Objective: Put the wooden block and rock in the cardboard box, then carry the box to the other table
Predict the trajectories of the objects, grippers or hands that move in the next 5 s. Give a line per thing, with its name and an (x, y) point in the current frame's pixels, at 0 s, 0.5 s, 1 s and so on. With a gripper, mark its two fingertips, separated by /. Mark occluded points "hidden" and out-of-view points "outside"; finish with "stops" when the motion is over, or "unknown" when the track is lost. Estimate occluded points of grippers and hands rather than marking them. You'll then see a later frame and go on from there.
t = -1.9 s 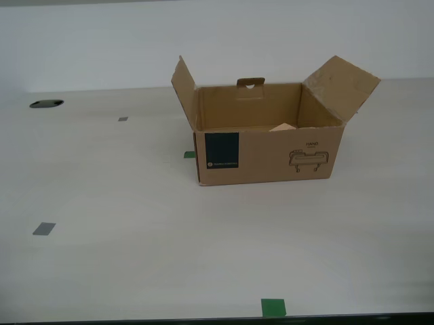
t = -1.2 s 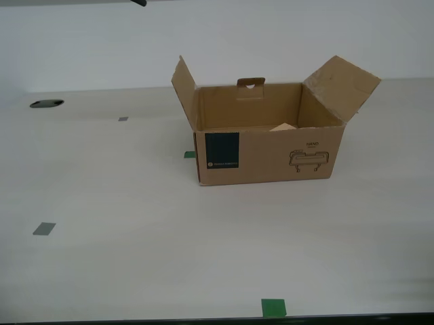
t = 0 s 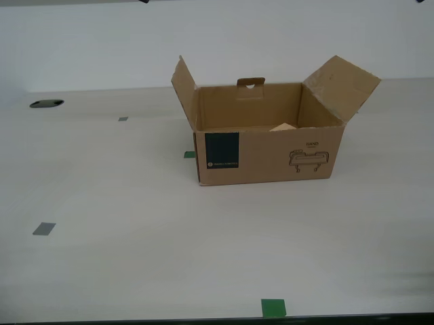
left gripper: (148, 2)/(178, 0) (146, 38)/(177, 11) (153, 66)/(184, 42) (159, 75)/(190, 50) (169, 86)/(199, 61) (181, 106)/(211, 81) (186, 115)/(215, 92) (188, 114)/(218, 93) (188, 109)/(220, 88) (189, 105)/(214, 89) (193, 102)/(204, 94)
right gripper: (387, 0)/(418, 2) (365, 18)/(395, 34) (359, 28)/(390, 44) (350, 46)/(380, 64) (339, 61)/(367, 77) (328, 70)/(357, 84) (318, 89)/(346, 102) (311, 98)/(338, 110) (310, 96)/(334, 106) (312, 96)/(331, 103) (316, 97)/(328, 103)

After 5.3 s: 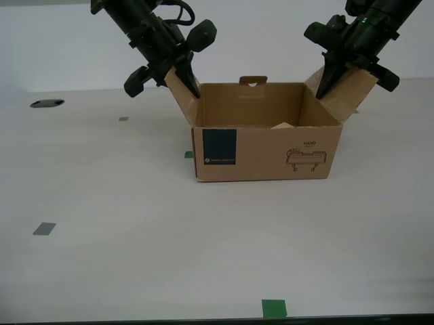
open cardboard box: (265, 128) (265, 128) (265, 128) (265, 128) (265, 126) (268, 112) (275, 89) (276, 75) (278, 66) (282, 58) (280, 53)
wooden block: (281, 137) (281, 137) (281, 137) (281, 137) (282, 135) (285, 123) (293, 101) (295, 89) (294, 81) (297, 73) (294, 71)
left gripper: (195, 100)/(199, 97) (195, 100)/(199, 98) (195, 100)/(199, 98) (195, 100)/(199, 98) (196, 96)/(200, 94) (198, 83)/(202, 80) (199, 64)/(202, 61) (200, 47)/(203, 44) (200, 37)/(203, 34) (200, 31)/(204, 28) (198, 19)/(201, 17)
right gripper: (317, 98)/(325, 102) (319, 100)/(321, 102) (319, 100)/(321, 102) (319, 100)/(321, 102) (320, 98)/(322, 100) (325, 83)/(328, 85) (334, 55)/(336, 57) (339, 42)/(341, 44) (339, 32)/(342, 34) (342, 20)/(345, 22) (343, 20)/(346, 22)

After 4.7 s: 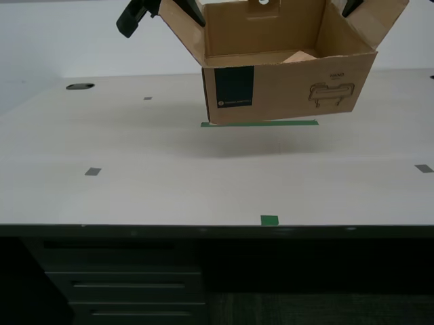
open cardboard box: (283, 55) (278, 53) (277, 52) (283, 54) (283, 56) (281, 57) (280, 58) (276, 56) (271, 58) (268, 58) (267, 55)
wooden block: (298, 70) (292, 71) (291, 71) hidden hidden hidden (295, 75) (292, 73) (288, 76) stops
left gripper: (201, 28)/(204, 26) (196, 14)/(200, 11) (194, 13)/(198, 10) (197, 13)/(200, 11) (196, 16)/(199, 13) (194, 19)/(197, 16) (192, 22)/(195, 19) (192, 19)/(195, 16) (190, 20)/(193, 17) (188, 21)/(192, 18) (190, 16)/(193, 14)
right gripper: (344, 17)/(347, 19) (343, 22)/(346, 24) (343, 20)/(346, 22) (351, 21)/(353, 23) (352, 21)/(354, 23) (350, 21)/(353, 23) (349, 21)/(351, 23) (345, 20)/(348, 22) (340, 25)/(343, 27) stops

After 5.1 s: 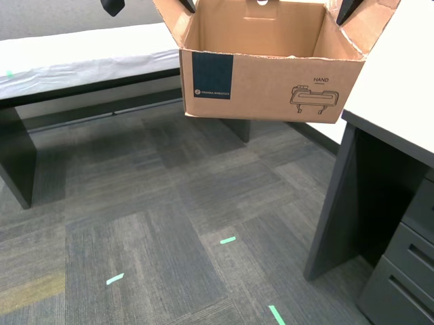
wooden block: (286, 74) (284, 75) (282, 76) (280, 77) (280, 76) (280, 77) (281, 77) (279, 77) stops
right gripper: (338, 25)/(341, 27) (336, 28)/(338, 30) (333, 31)/(336, 33) (331, 33)/(333, 35) (329, 32)/(332, 34) (330, 33)/(333, 35) (331, 33)/(334, 35) (330, 33)/(332, 35) stops

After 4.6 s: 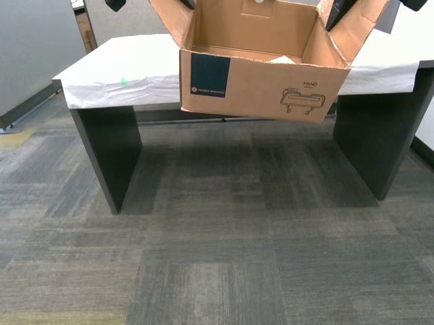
open cardboard box: (260, 53) (262, 54) (264, 55) (265, 60) (266, 65) (267, 70) (265, 69) (265, 68) (265, 68) (266, 68) (262, 72)
wooden block: (277, 74) (278, 74) (280, 74) (282, 78) (283, 82) (284, 85) (282, 84) (283, 83) (283, 82) (283, 83) (281, 87)
left gripper: (190, 12)/(193, 9) (191, 12)/(195, 9) (193, 13)/(196, 10) (191, 21)/(195, 18) (190, 29)/(193, 27) (188, 36)/(192, 33) (187, 35)/(190, 33) (186, 37)/(189, 34) (186, 37)/(189, 35) (186, 38)/(190, 35) (183, 41)/(186, 38)
right gripper: (327, 30)/(330, 32) (328, 31)/(331, 33) (330, 32)/(332, 34) (331, 34)/(333, 36) (332, 36)/(335, 38) (333, 37)/(335, 39) (330, 36)/(333, 38) (330, 35)/(332, 37) (329, 34)/(332, 36) (330, 34)/(332, 36) (328, 38)/(330, 40)

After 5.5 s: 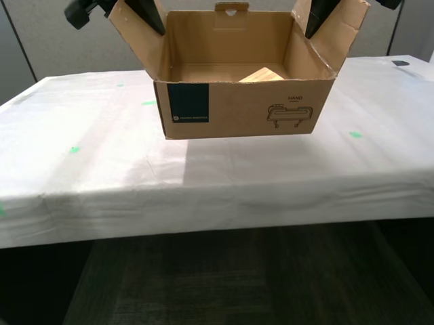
open cardboard box: (239, 72) (237, 70) (235, 68) (228, 76) (223, 83) (230, 89) (231, 95) (230, 101) (231, 102) (232, 103) (235, 108)
wooden block: (260, 87) (258, 84) (255, 81) (248, 87) (241, 95) (248, 100) (249, 106) (248, 112) (249, 113) (251, 115) (255, 118)
left gripper: (160, 37)/(163, 35) (158, 39)/(162, 36) (157, 40)/(160, 38) (160, 51)/(163, 49) (165, 55)/(169, 53) (171, 68)/(174, 67) (172, 73)/(176, 71) (173, 74)/(176, 72) (173, 74)/(177, 73) (173, 74)/(179, 72) (168, 74)/(186, 70)
right gripper: (307, 38)/(310, 40) (303, 35)/(305, 37) (298, 32)/(301, 34) (284, 42)/(287, 43) (277, 58)/(280, 59) (280, 61)/(283, 62) (282, 69)/(285, 69) (283, 78)/(287, 79) (284, 79)/(288, 79) stops

